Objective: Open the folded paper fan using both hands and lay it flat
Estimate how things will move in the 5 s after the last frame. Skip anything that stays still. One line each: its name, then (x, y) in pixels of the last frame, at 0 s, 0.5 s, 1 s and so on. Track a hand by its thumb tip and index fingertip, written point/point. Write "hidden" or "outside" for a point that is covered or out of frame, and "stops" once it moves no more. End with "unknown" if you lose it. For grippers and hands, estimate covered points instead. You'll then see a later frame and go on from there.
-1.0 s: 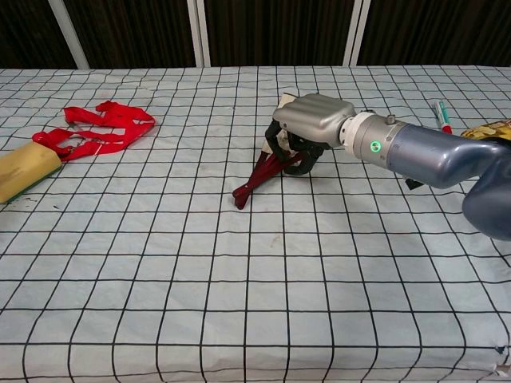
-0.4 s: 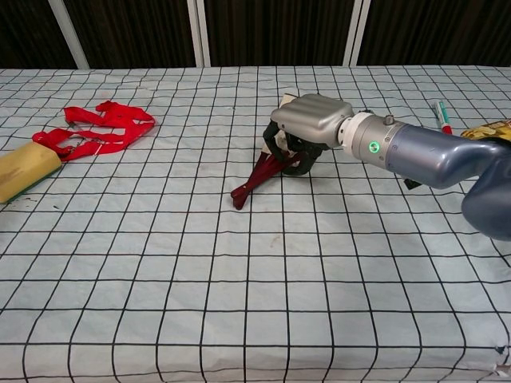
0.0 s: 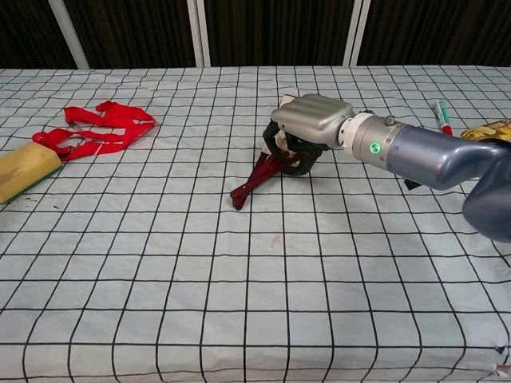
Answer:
paper folding fan with dark red ribs: (282, 145) (277, 144) (271, 117) (262, 93) (246, 73) (239, 57) (237, 24) (231, 8) (229, 4) (227, 3) (222, 2)
left robot hand: outside outside outside outside outside outside (43, 33)/(47, 0) (111, 32)/(119, 0) (162, 30)/(168, 0) (186, 27)/(189, 0) (192, 14)/(188, 0)
right robot hand: (283, 171)/(282, 160) (275, 156)/(274, 146) (264, 120)/(263, 110) (257, 85)/(255, 76) (250, 53)/(245, 42) (251, 34)/(247, 22) outside outside outside outside outside

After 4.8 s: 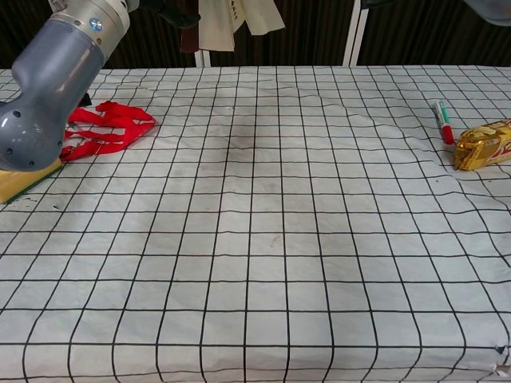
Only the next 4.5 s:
paper folding fan with dark red ribs: (227, 2) (216, 1) (229, 0) (280, 3) (318, 16) (333, 40) (343, 68) (363, 106) (367, 139) (375, 169)
left robot hand: (200, 18)/(196, 0) (181, 8)/(176, 0) (170, 2)/(164, 0) outside (153, 0)/(148, 0) (160, 24)/(153, 15) (156, 62)/(152, 51) (144, 93)/(136, 87) (135, 122)/(133, 95) (105, 119)/(117, 54)
right robot hand: outside outside outside outside (391, 0)/(391, 0) (401, 15)/(401, 6) (418, 47)/(419, 36) (436, 85)/(437, 76) (450, 140)/(455, 124) (469, 199)/(422, 110)

